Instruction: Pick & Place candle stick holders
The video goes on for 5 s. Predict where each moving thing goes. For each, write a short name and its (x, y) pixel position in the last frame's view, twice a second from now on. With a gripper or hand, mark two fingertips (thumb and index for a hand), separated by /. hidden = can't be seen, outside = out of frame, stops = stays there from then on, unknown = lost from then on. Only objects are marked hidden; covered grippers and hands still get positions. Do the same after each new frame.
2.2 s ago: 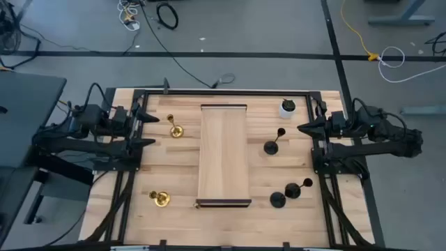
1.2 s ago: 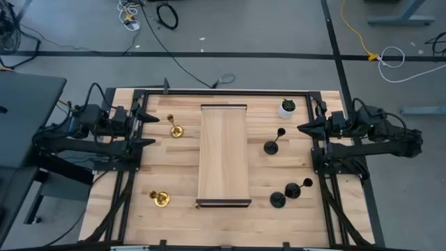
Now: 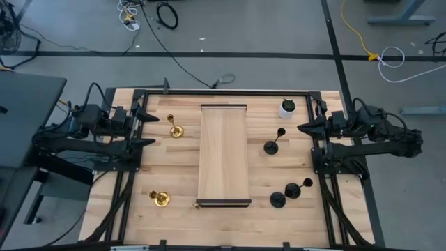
black candlestick holder: (275, 142) (275, 142) (275, 142) (274, 142) (275, 142) (275, 142) (275, 141) (277, 140) (275, 133) (263, 123) (242, 121)
passerby's hand: outside outside outside outside outside outside (351, 33)/(346, 36) (378, 67)/(372, 70) (416, 147)/(409, 147) outside outside
robot's left gripper: (162, 121)/(158, 141) (162, 121)/(158, 141) (162, 120)/(158, 140) (162, 120)/(158, 139) (162, 120)/(158, 139) (162, 120)/(158, 139) (162, 120)/(158, 139) (162, 120)/(158, 139) (161, 119)/(157, 139) (159, 117)/(154, 137) (182, 112)/(183, 131)
robot's right gripper: (295, 129)/(295, 127) (297, 122)/(297, 121) (285, 136)/(285, 135) (284, 137)/(285, 134) (281, 138)/(285, 129) (274, 139)/(279, 129) (272, 136)/(276, 129) (274, 134)/(274, 133) (272, 128)/(272, 127) (270, 108)/(270, 107) (239, 110)/(239, 109)

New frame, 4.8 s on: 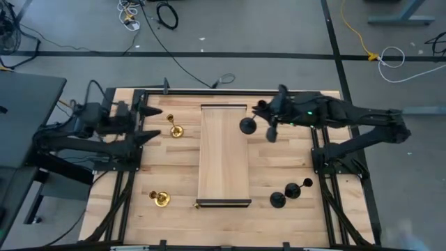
black candlestick holder: (253, 119) (226, 124) (215, 125) (215, 123) (214, 121) (214, 119) (212, 113) (212, 110) (215, 114) (212, 115) (212, 114)
robot's left gripper: (167, 113)/(166, 132) (198, 107)/(201, 127) (214, 105)/(217, 124) (221, 113)/(222, 128) (221, 122)/(221, 122) (221, 118)/(221, 119) (217, 107)/(218, 108) (217, 108)/(217, 109) (222, 111)/(222, 111) (221, 112)/(221, 115) (219, 109)/(220, 115)
robot's right gripper: (251, 110)/(251, 109) (223, 116)/(223, 116) (212, 116)/(212, 115) (212, 115)/(212, 113) (212, 115)/(212, 113) (215, 116)/(216, 111) (233, 127)/(234, 116) (240, 134)/(241, 123) stops

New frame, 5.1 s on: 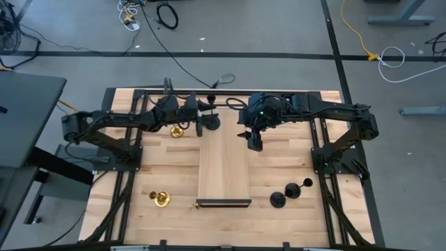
robot's left gripper: (216, 107)/(218, 115) (195, 106)/(197, 116) (175, 121)/(177, 130) (167, 123)/(171, 131) (162, 122)/(168, 129) (166, 121)/(173, 127) (170, 122)/(176, 128) (174, 124)/(174, 125) (172, 127)/(173, 128) (167, 119)/(175, 125) (167, 113)/(177, 120)

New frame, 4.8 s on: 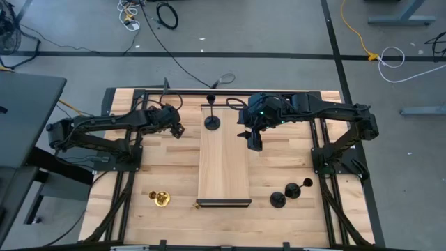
gold candlestick holder: (174, 125) (173, 124) (173, 123) (171, 122) (170, 121) (173, 129) (185, 149) (201, 162) (217, 168) (218, 167) (217, 158)
robot's left gripper: (168, 116)/(178, 123) (168, 111)/(179, 118) (170, 112)/(174, 115) (172, 114)/(175, 116) (175, 112)/(178, 114) (175, 114)/(176, 118) (184, 133)/(183, 137) (206, 152)/(205, 156) (222, 159)/(221, 164) (224, 160)/(223, 166) (223, 154)/(223, 160)
robot's right gripper: (238, 136)/(239, 124) (238, 136)/(239, 124) (238, 136)/(239, 124) (238, 136)/(239, 124) (238, 136)/(239, 124) (233, 136)/(234, 124) (222, 152)/(220, 139) (223, 153)/(224, 140) (218, 169)/(217, 156) (211, 172)/(210, 159) (210, 162)/(210, 161)

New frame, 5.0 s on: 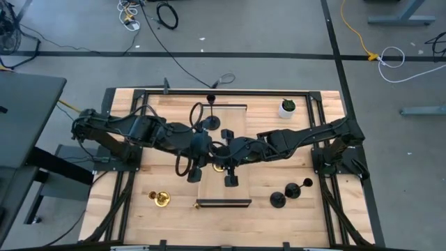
gold candlestick holder: (217, 158) (220, 153) (230, 143) (240, 133) (250, 123) (242, 120) (238, 116) stops
robot's left gripper: (223, 154)/(223, 160) (217, 150)/(216, 157) (203, 136)/(202, 152) (186, 127)/(186, 142) (183, 116)/(186, 130) stops
robot's right gripper: (210, 162)/(210, 161) (211, 158)/(211, 158) (217, 152)/(217, 151) (237, 124)/(237, 124) (243, 122)/(243, 121) (235, 120)/(235, 119) (231, 116)/(231, 116) (229, 116)/(229, 116) (229, 118)/(230, 116) (229, 118)/(230, 115) (229, 123)/(231, 112)

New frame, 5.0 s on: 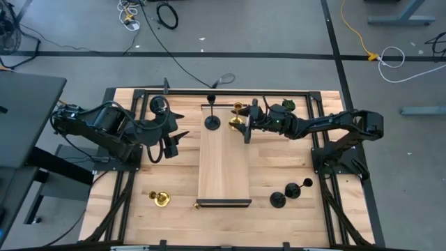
robot's right gripper: (229, 123)/(231, 112) (241, 127)/(244, 112) (269, 151)/(267, 137) (292, 179)/(284, 167) (308, 183)/(299, 173) (315, 177)/(305, 166) (312, 186)/(302, 176) (309, 188)/(301, 179) (306, 189)/(298, 180) (303, 187)/(296, 178) (298, 185)/(292, 175)

